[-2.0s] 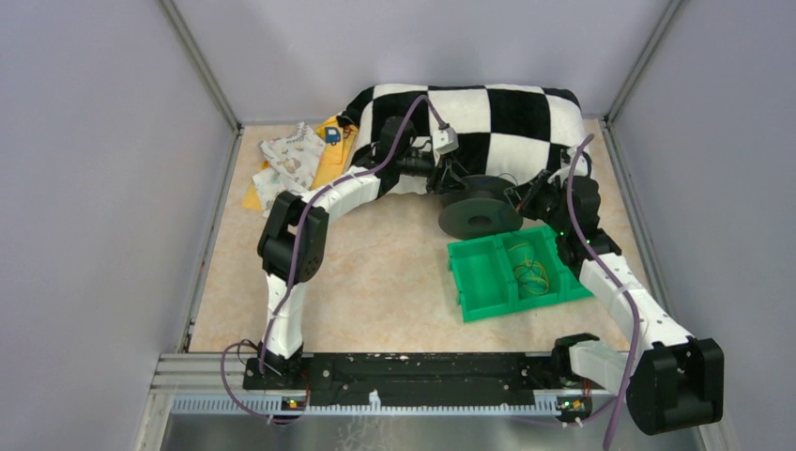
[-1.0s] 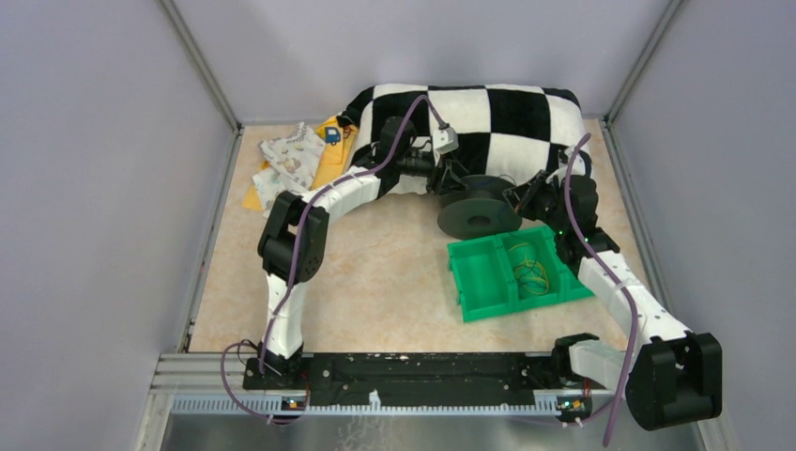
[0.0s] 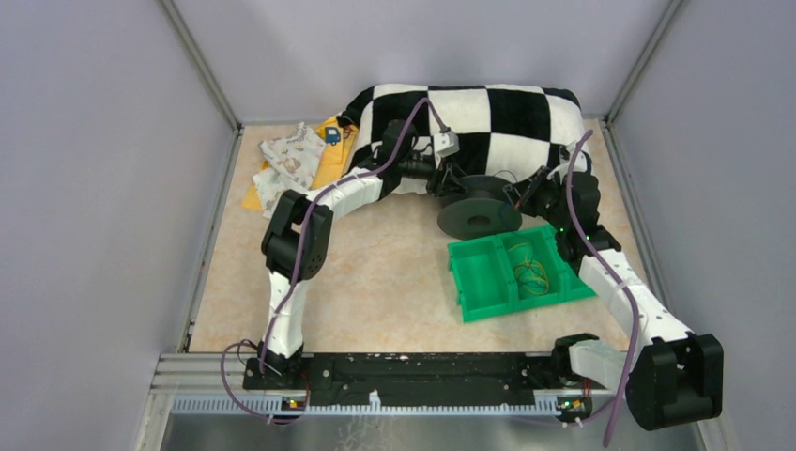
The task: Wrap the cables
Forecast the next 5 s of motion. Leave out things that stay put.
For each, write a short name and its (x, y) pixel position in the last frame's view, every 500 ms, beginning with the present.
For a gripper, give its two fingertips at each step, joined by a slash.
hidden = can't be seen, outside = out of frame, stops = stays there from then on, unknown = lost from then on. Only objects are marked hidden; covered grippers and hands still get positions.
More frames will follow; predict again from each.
dark gray spool: (479, 207) (479, 207) (479, 207) (479, 207) (480, 208) (480, 207) (477, 192) (466, 150) (450, 159) (444, 151) (437, 149)
thin blue cable: (521, 237) (521, 237) (521, 237) (521, 238) (521, 238) (521, 239) (521, 232) (520, 210) (508, 203) (499, 190) (488, 197)
robot's left gripper: (469, 180)/(470, 191) (469, 180)/(470, 193) (469, 178)/(470, 196) (470, 178)/(471, 195) (470, 182)/(471, 190) (471, 186)/(471, 186) (465, 171)/(465, 171) (446, 129)/(446, 129) (429, 136)/(429, 136) (418, 128)/(418, 128) (412, 127)/(412, 127)
robot's right gripper: (506, 187)/(506, 187) (506, 187)/(506, 187) (506, 189)/(506, 189) (507, 191)/(507, 191) (507, 191)/(507, 191) (506, 190)/(510, 192) (518, 169)/(552, 179) (518, 178)/(555, 182) (493, 205)/(523, 195) (494, 216)/(521, 208) (512, 206)/(512, 206)

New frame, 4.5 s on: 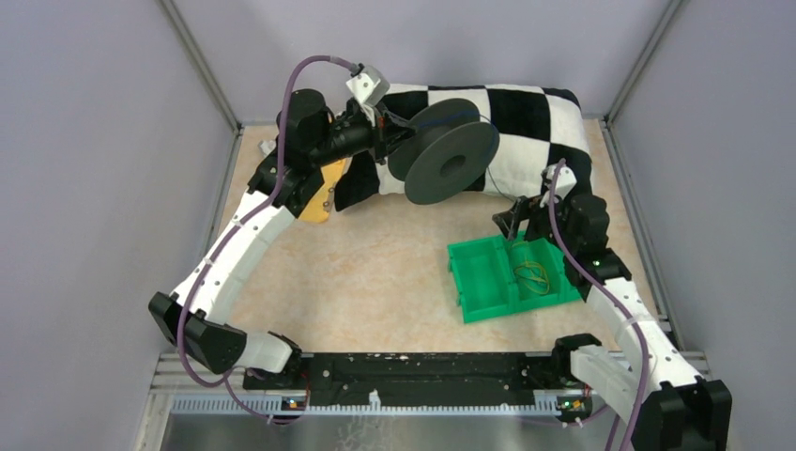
dark gray spool: (444, 151) (436, 149) (428, 147) (421, 145) (414, 128) (431, 147) (429, 168) (436, 196) (427, 197) (421, 162) (419, 139)
thin blue cable: (499, 189) (487, 198) (475, 207) (463, 215) (440, 219) (438, 230) (450, 230) (485, 219) (504, 203) (486, 185) (483, 170)
robot's left gripper: (418, 127)/(418, 127) (410, 128)/(410, 128) (393, 129)/(393, 129) (385, 126)/(385, 126) (378, 118)/(378, 118) (407, 137)/(407, 137) (418, 159)/(418, 159) (423, 180)/(423, 180) (410, 172)/(410, 172) (397, 139)/(397, 139) (387, 120)/(387, 120)
robot's right gripper: (495, 215)/(519, 208) (514, 204)/(514, 204) (521, 189)/(521, 189) (459, 235)/(459, 235) (438, 241)/(438, 241) (417, 207)/(417, 206) (441, 182)/(441, 182) (481, 172)/(483, 171) (491, 198)/(512, 193) (485, 211)/(516, 204) (480, 227)/(509, 222)

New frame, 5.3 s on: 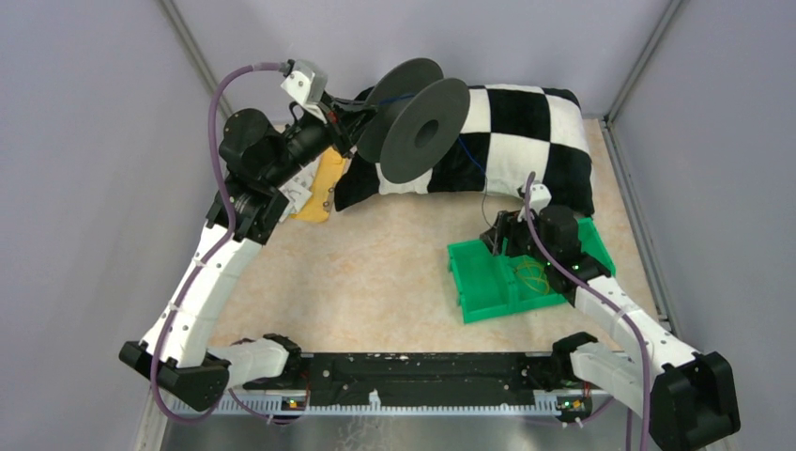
dark gray spool: (413, 121) (407, 113) (397, 105) (413, 128) (430, 152) (429, 175) (428, 201) (430, 188) (432, 173) (430, 157) (424, 142)
thin blue cable: (475, 162) (460, 170) (436, 176) (426, 181) (422, 187) (441, 192) (462, 198) (467, 188) (471, 176) (470, 162) (457, 142)
robot's left gripper: (378, 104)/(378, 104) (379, 92)/(379, 92) (369, 100)/(369, 100) (388, 113)/(388, 113) (410, 137)/(410, 137) (417, 169)/(417, 169) (415, 181)/(415, 181) (411, 162)/(411, 162) (405, 153)/(405, 153) (406, 141)/(406, 141) (399, 125)/(399, 125)
robot's right gripper: (482, 235)/(501, 231) (488, 228)/(489, 228) (443, 251)/(443, 251) (423, 226)/(424, 226) (441, 186)/(441, 186) (483, 166)/(484, 165) (501, 191)/(515, 185) (500, 197)/(526, 190) (505, 197)/(535, 191) (491, 200)/(515, 200) (497, 198)/(515, 199)

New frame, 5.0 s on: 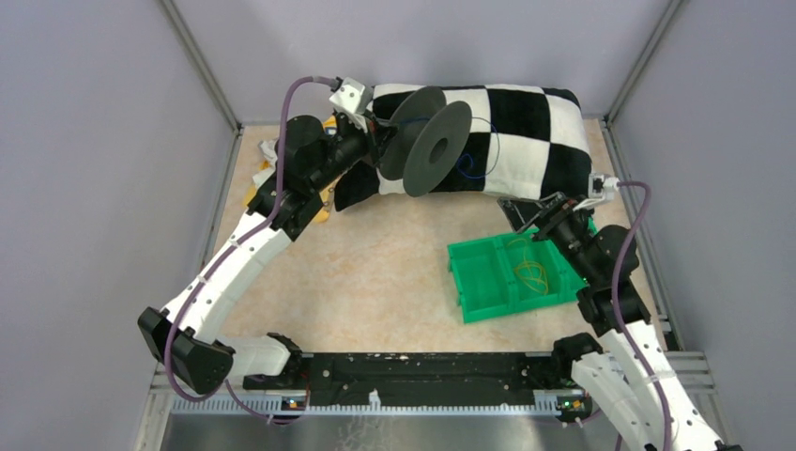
dark gray spool: (424, 141) (423, 126) (424, 131) (424, 132) (425, 134) (422, 123) (411, 111) (410, 124) (421, 154) (426, 185) (428, 202)
thin blue cable: (456, 141) (454, 131) (454, 136) (455, 137) (455, 138) (450, 135) (432, 148) (417, 161) (409, 172) (433, 177) (445, 186)
robot's left gripper: (399, 124)/(399, 124) (395, 111)/(395, 111) (395, 113)/(395, 113) (395, 113)/(395, 113) (397, 115)/(397, 115) (392, 109)/(392, 109) (378, 98)/(378, 98) (374, 115)/(374, 115) (399, 142)/(399, 142) (413, 172)/(413, 172) (412, 183)/(412, 183)
robot's right gripper: (501, 197)/(520, 198) (481, 193)/(498, 198) (461, 176)/(473, 175) (455, 170)/(463, 166) (456, 158)/(459, 156) (458, 184)/(458, 184) (447, 224)/(447, 224) (405, 229)/(405, 229) (411, 201)/(411, 200) (458, 162)/(458, 162) (482, 174)/(483, 173)

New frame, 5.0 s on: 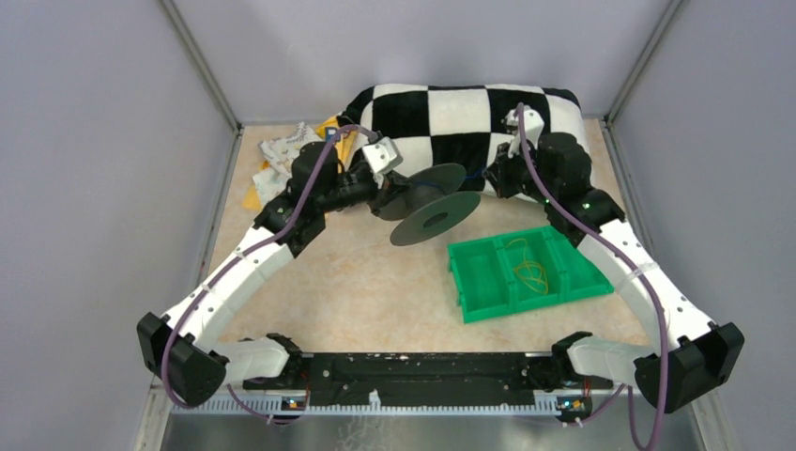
dark gray spool: (428, 203) (439, 187) (441, 169) (439, 163) (435, 169) (430, 177) (427, 180) (423, 173) (415, 183) (405, 210) (396, 234)
thin blue cable: (445, 187) (440, 174) (443, 170) (441, 170) (437, 176) (430, 182) (427, 184) (423, 177) (415, 186) (405, 212) (396, 236)
robot's left gripper: (412, 183)/(412, 183) (410, 161)/(410, 161) (412, 150)/(412, 150) (403, 150)/(403, 150) (400, 164)/(400, 164) (394, 179)/(394, 179) (392, 184)/(392, 184) (390, 178)/(390, 178) (385, 171)/(385, 171) (379, 206)/(379, 206) (364, 230)/(364, 230)
robot's right gripper: (483, 171)/(484, 171) (469, 205)/(469, 205) (464, 208)/(465, 208) (458, 204)/(458, 204) (449, 204)/(449, 204) (430, 203)/(430, 203) (426, 199)/(426, 198) (426, 203)/(437, 197) (441, 221)/(460, 210) (479, 229)/(509, 222) (476, 233)/(507, 227)

